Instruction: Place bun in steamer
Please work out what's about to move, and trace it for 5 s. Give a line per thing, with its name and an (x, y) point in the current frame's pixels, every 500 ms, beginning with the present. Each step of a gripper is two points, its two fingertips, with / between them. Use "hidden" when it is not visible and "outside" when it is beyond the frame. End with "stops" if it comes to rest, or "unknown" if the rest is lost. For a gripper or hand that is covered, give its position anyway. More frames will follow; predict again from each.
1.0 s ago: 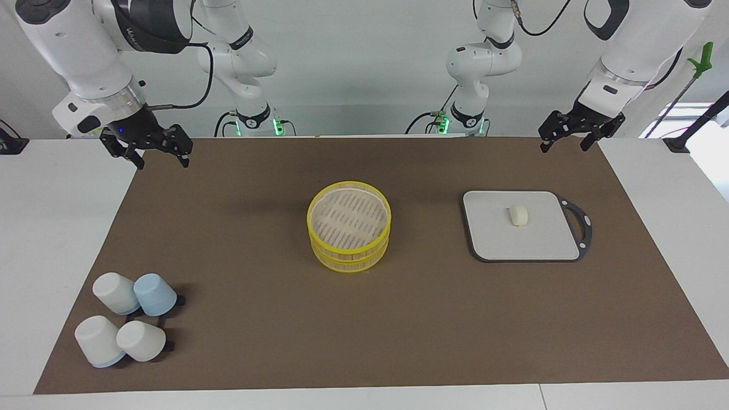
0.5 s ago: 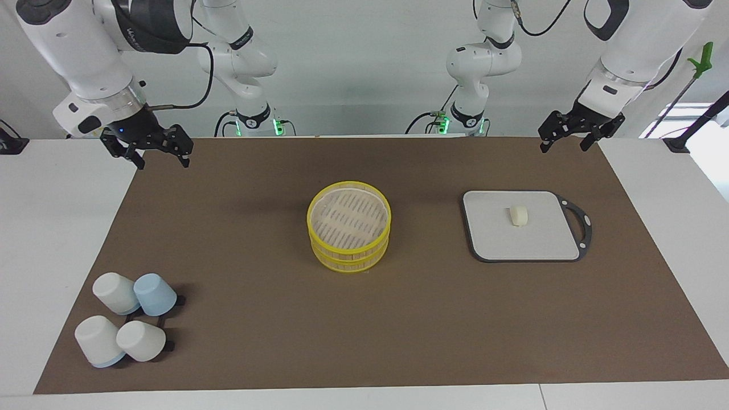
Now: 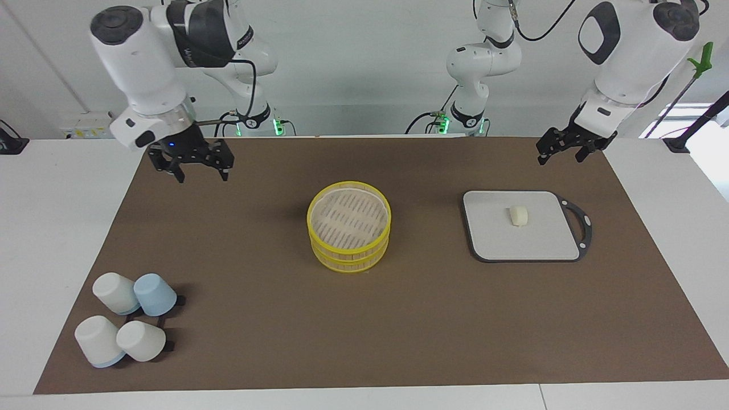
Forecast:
yellow-rimmed steamer lid: (349, 221) (349, 221) (349, 221) (349, 221) (348, 217) (292, 216) (222, 223) (199, 224) stops
small white bun: (518, 215) (518, 215) (518, 215) (518, 215) (522, 216) (493, 211) (421, 215) (357, 227) stops
robot's left gripper: (543, 163)/(578, 160) (525, 193)/(556, 190) (513, 215)/(541, 213) (510, 217)/(532, 215) (517, 218)/(525, 217) (505, 210)/(514, 208) (405, 210)/(414, 207) (348, 228)/(357, 225) (347, 231)/(358, 228) (342, 231)/(370, 222) (402, 224)/(430, 208)
robot's right gripper: (187, 181)/(227, 179) (259, 208)/(294, 207) (288, 215)/(319, 215) (300, 219)/(319, 219) (306, 217)/(309, 217) (244, 219)/(248, 219) (171, 225)/(174, 224) (149, 223)/(153, 223) (151, 223)/(155, 223) stops

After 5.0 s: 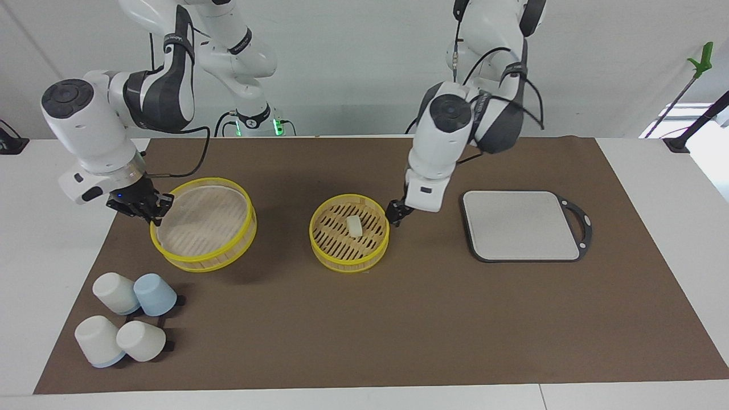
yellow-rimmed steamer lid: (203, 224) (268, 226) (321, 223) (336, 220) (346, 221) stops
robot's left gripper: (399, 225)/(427, 209) (502, 199)/(531, 187) (516, 169)/(548, 161) (525, 167)/(558, 163) (532, 165)/(565, 162) (532, 165)/(566, 162) (532, 165)/(565, 162) (532, 165)/(565, 162) stops
robot's right gripper: (155, 223)/(159, 223) (223, 222)/(227, 223) (277, 217)/(280, 217) (297, 214)/(300, 215) (307, 214)/(310, 215) (307, 215)/(310, 215) (300, 211)/(317, 213) (225, 201)/(263, 203) (152, 166)/(193, 164) stops

